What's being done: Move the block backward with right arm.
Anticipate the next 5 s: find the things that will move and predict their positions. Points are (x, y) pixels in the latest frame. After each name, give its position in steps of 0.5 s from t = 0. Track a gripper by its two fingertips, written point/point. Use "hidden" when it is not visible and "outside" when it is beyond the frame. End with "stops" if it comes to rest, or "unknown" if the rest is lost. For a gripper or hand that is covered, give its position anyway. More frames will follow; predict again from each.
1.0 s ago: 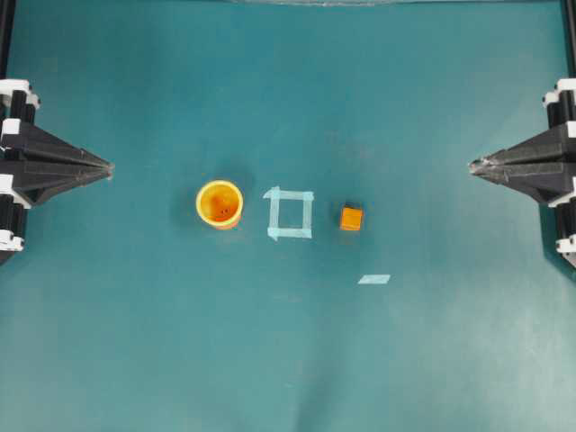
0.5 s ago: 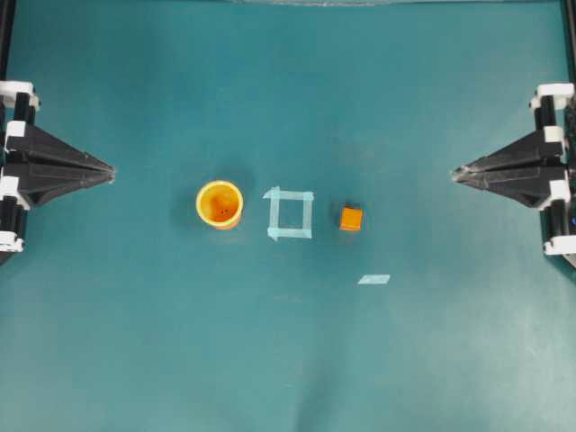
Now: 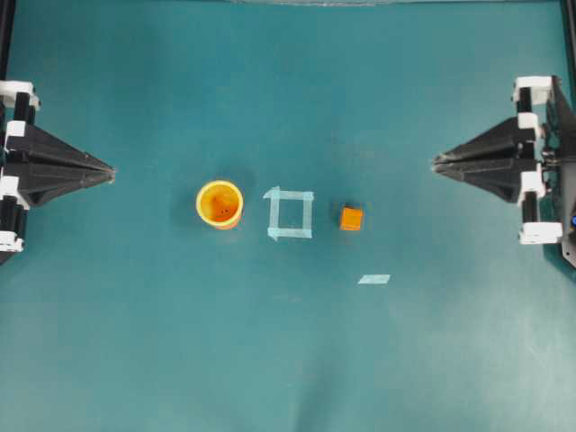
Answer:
orange block: (351, 219) (351, 219) (351, 219) (351, 219) (351, 219) (351, 219) (351, 215) (352, 207) (350, 161) (354, 88) (361, 10)
robot's right gripper: (441, 185)/(440, 147) (387, 203)/(388, 145) (350, 221)/(353, 165) (348, 234)/(351, 181) (342, 241)/(346, 191) (346, 244)/(350, 195) (345, 238)/(349, 200) (349, 230)/(353, 190) (338, 189)/(347, 147) (343, 102)/(360, 64) (347, 21)/outside

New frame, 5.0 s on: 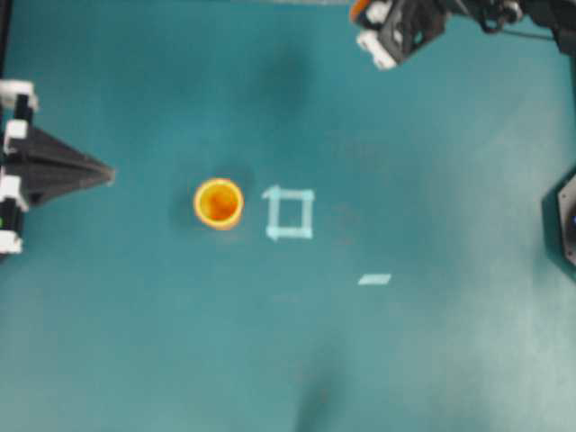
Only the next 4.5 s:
robot's right gripper: (347, 22)/outside outside outside stops

